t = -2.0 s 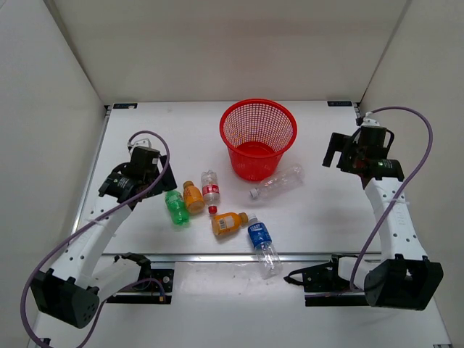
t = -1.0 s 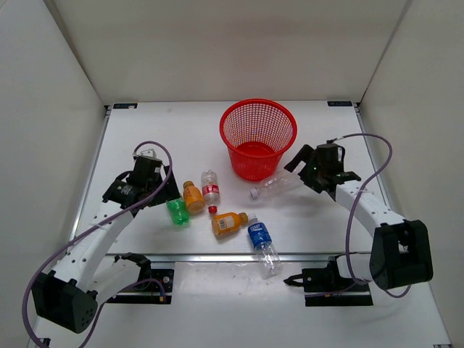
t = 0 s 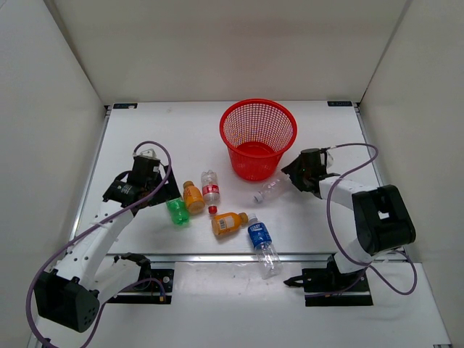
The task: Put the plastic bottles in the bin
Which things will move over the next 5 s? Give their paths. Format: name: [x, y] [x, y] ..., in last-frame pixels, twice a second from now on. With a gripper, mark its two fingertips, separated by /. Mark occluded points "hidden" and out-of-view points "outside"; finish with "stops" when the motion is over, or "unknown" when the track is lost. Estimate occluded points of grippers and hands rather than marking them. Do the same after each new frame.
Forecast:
clear unlabeled bottle: [278, 186] [310, 159] [296, 99] [257, 142] [253, 145] stops
green bottle: [176, 207] [176, 207] [176, 207] [176, 207] [175, 202] [192, 136] [250, 111] [249, 147] stops
blue-label water bottle: [263, 246] [263, 246] [263, 246] [263, 246] [263, 246] [263, 246] [263, 246] [263, 246] [270, 234] [297, 193] [278, 106]
robot's left gripper: [153, 200]/[177, 193] [152, 200]/[175, 192] [157, 200]/[179, 190] [160, 205]/[180, 193] [167, 206]/[180, 197] [178, 124]/[196, 116] [240, 105]/[259, 102] [229, 118]/[255, 118] [157, 183]/[181, 177] [158, 192]/[181, 185] [167, 193]/[189, 186]
robot's right gripper: [285, 170]/[292, 179] [314, 148]/[324, 157] [295, 83]/[314, 83] [256, 108]/[285, 100] [320, 134]/[351, 140] [321, 175]/[349, 184] [302, 191]/[329, 192] [262, 223]/[283, 207] [256, 248]/[272, 232] [279, 205]/[297, 201] [270, 104]/[291, 94]

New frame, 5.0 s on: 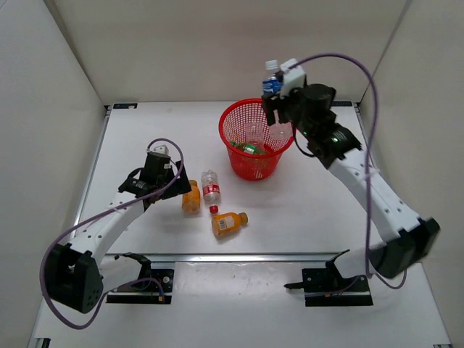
orange juice bottle: [191, 197] [191, 197] [189, 193] [197, 169] [258, 146] hidden hidden hidden hidden hidden hidden
orange juice bottle with white label: [228, 223] [228, 223] [228, 223] [228, 223] [228, 223] [228, 223] [228, 223] [228, 223] [229, 198] [244, 145] [272, 131]
blue-label water bottle: [276, 102] [262, 123] [254, 134] stops
red-label cola bottle: [211, 191] [212, 191] [213, 190] [209, 191] [201, 192] stops
robot's left gripper: [167, 193]/[189, 186] [175, 196]/[196, 191] [185, 197]/[200, 194] [187, 150]/[205, 146] [262, 100]/[284, 98] [236, 125]/[260, 125] [158, 200]/[182, 194] [151, 211]/[175, 203] [155, 204]/[179, 196] [166, 196]/[188, 188] [185, 189]/[207, 184]
robot's right gripper: [265, 104]/[286, 93] [252, 125]/[274, 108] [277, 120]/[307, 108] [316, 165]/[345, 166] [310, 174]/[339, 173] [289, 189]/[315, 182] [239, 237]/[247, 212] [228, 236]/[227, 210] [229, 228]/[229, 211] [243, 125]/[256, 108] [257, 124]/[280, 109]

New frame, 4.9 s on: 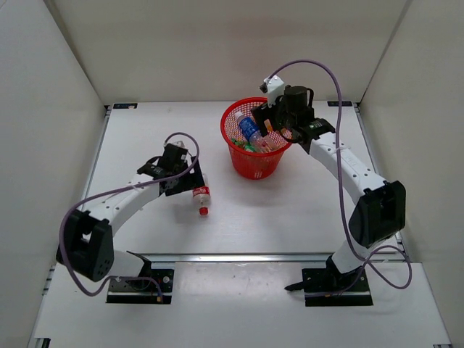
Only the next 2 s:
orange juice bottle with white label: [274, 128] [268, 140] stops
red-label cola bottle: [201, 192] [202, 192] [207, 138] [229, 131] [256, 140]
robot's left gripper: [181, 190]/[203, 184] [193, 197]/[213, 193] [194, 168]/[210, 165] [251, 100]/[268, 99] [242, 112]/[266, 113]
robot's right gripper: [257, 122]/[278, 108] [284, 119]/[313, 109] [331, 169]/[359, 175] [333, 182]/[361, 189] [326, 182]/[355, 186]

